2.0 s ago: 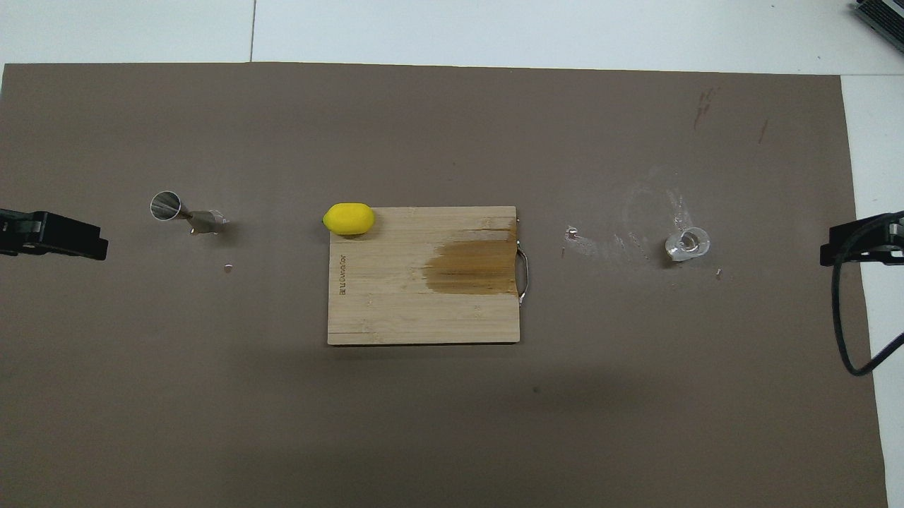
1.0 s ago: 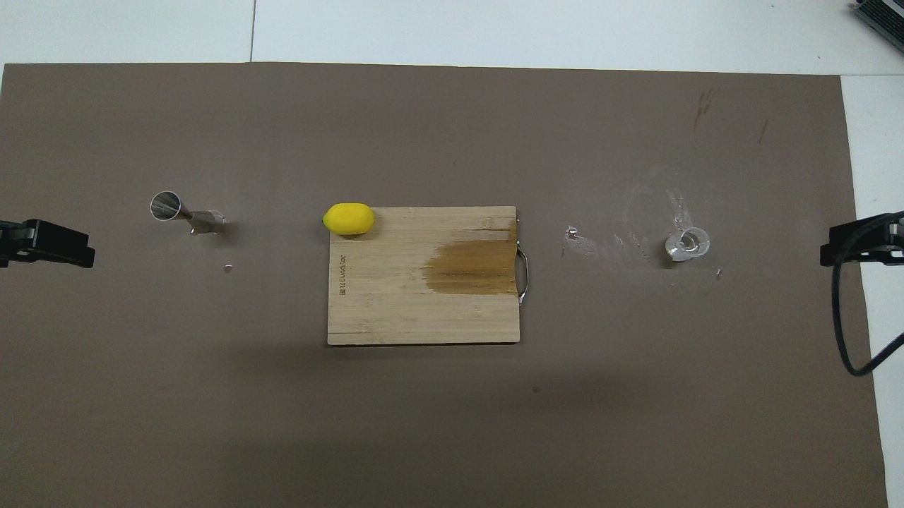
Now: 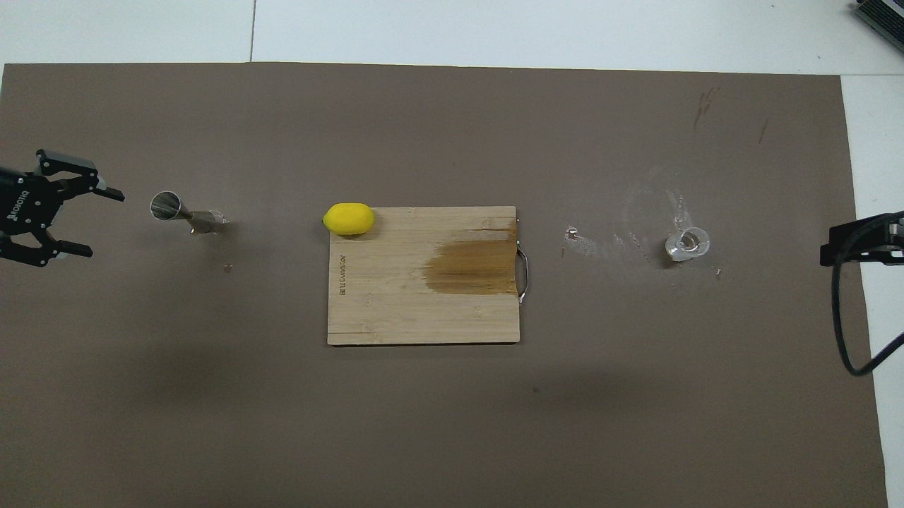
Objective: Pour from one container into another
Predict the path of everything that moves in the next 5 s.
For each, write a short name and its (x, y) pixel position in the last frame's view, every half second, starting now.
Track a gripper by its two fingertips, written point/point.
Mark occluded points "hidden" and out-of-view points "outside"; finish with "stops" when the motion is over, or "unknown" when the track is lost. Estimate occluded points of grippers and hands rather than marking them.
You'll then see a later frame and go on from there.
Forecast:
steel jigger: (186, 213) (186, 213) (186, 213) (186, 213) (186, 213) (186, 213) (184, 212) (181, 212) (174, 206) (172, 193) (172, 193)
left gripper: (123, 196)/(92, 253) (127, 199)/(137, 256) (144, 186)/(165, 237) (149, 181)/(173, 229) (152, 180)/(176, 225) (159, 176)/(185, 218) (162, 180)/(188, 214) (167, 186)/(183, 211) (170, 187)/(179, 203) (172, 168)/(186, 199) (171, 168)/(185, 200)
right gripper: (821, 255)/(828, 253) (821, 255)/(828, 253) (821, 255)/(828, 253) (821, 255)/(828, 253) (821, 255)/(828, 253) (821, 255)/(828, 253) (821, 255)/(828, 253) (815, 260)/(822, 257) (809, 261)/(816, 258) (802, 244)/(809, 241) (800, 244)/(807, 241)

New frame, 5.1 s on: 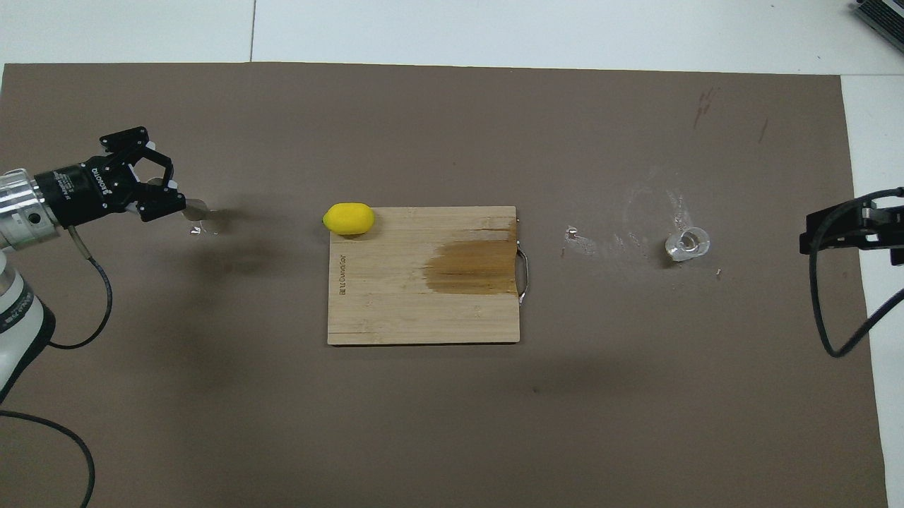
steel jigger: (172, 193) (175, 199) (175, 199) (178, 199) (182, 200) (242, 172) (342, 174) (456, 229) (486, 257) (479, 263) (476, 270)
left gripper: (171, 168)/(185, 200) (148, 154)/(164, 181) (143, 169)/(173, 213) (152, 176)/(179, 213) (167, 184)/(186, 207) (229, 156)/(246, 178) (333, 160)/(350, 182) (451, 221)/(468, 242) (480, 249)/(497, 271) (473, 244)/(496, 277) (465, 234)/(495, 282)
right gripper: (799, 244)/(807, 241) (799, 244)/(807, 241) (808, 247)/(815, 244) (802, 252)/(809, 249) (793, 260)/(800, 258) (792, 265)/(799, 262) (794, 266)/(801, 261) (797, 262)/(800, 251) (814, 290)/(767, 228) (770, 277)/(748, 215) (745, 274)/(735, 218)

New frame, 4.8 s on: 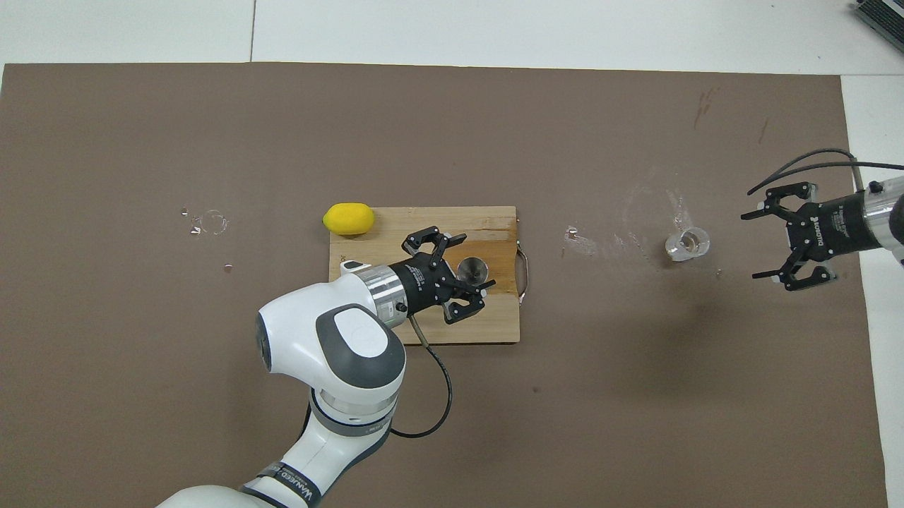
small clear glass: (686, 246) (686, 246) (686, 246) (686, 246) (686, 246) (685, 246) (675, 236) (639, 226) (574, 220) (517, 225) (508, 234)
left gripper: (465, 237)/(494, 282) (460, 223)/(490, 276) (424, 176)/(449, 241) (309, 129)/(308, 192) (204, 105)/(185, 156) (144, 169)/(145, 178) (120, 216)/(115, 220) (102, 241)/(95, 240) (86, 245)/(79, 243) (81, 250)/(74, 247) (82, 254)/(75, 251)
right gripper: (753, 275)/(742, 217) (736, 273)/(726, 219) (716, 271)/(707, 219) (704, 273)/(695, 221) (692, 273)/(686, 224) (682, 267)/(682, 229) (670, 256)/(672, 220) (633, 245)/(639, 209) (572, 241)/(578, 203) (520, 246)/(524, 208) (513, 254)/(514, 217)

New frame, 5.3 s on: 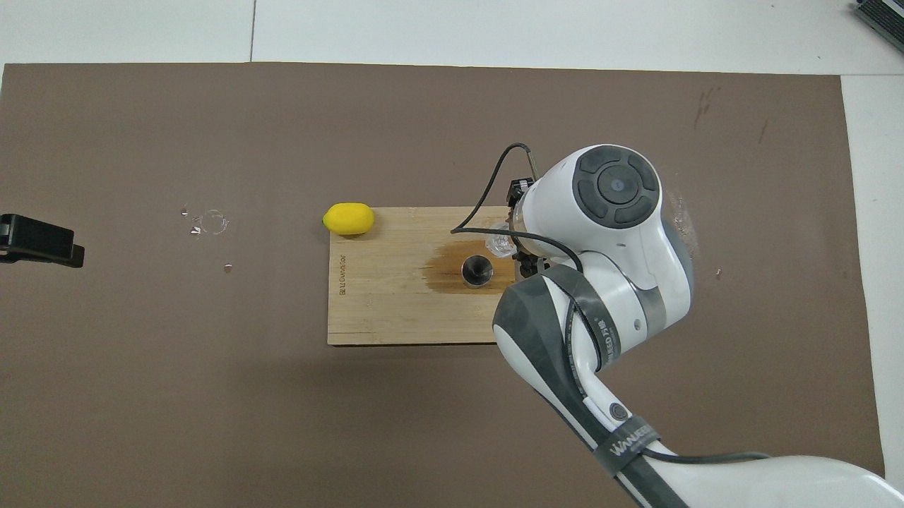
small clear glass: (503, 240) (495, 250) hidden hidden hidden (486, 259) (496, 256) (551, 243) (598, 247) (658, 266) (660, 272)
right gripper: (509, 258)/(509, 223) (501, 269)/(497, 232) (493, 275)/(490, 240) (489, 279)/(487, 244) (490, 278)/(488, 243) (492, 277)/(490, 241) (501, 275)/(501, 238) (554, 262)/(557, 224) (596, 265)/(603, 228) (655, 283)/(657, 249) (663, 291)/(660, 251)

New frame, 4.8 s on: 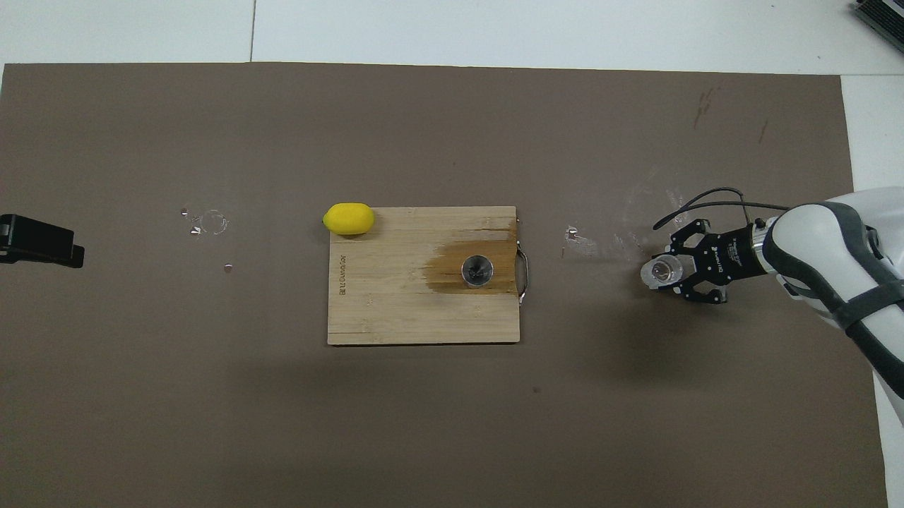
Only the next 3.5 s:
right gripper: (658, 289)/(658, 255) (673, 294)/(662, 242) (709, 302)/(691, 247) (668, 261)/(663, 234) (672, 242)/(673, 229) (767, 232)/(774, 229) (784, 234)/(791, 230) (781, 234)/(788, 230)

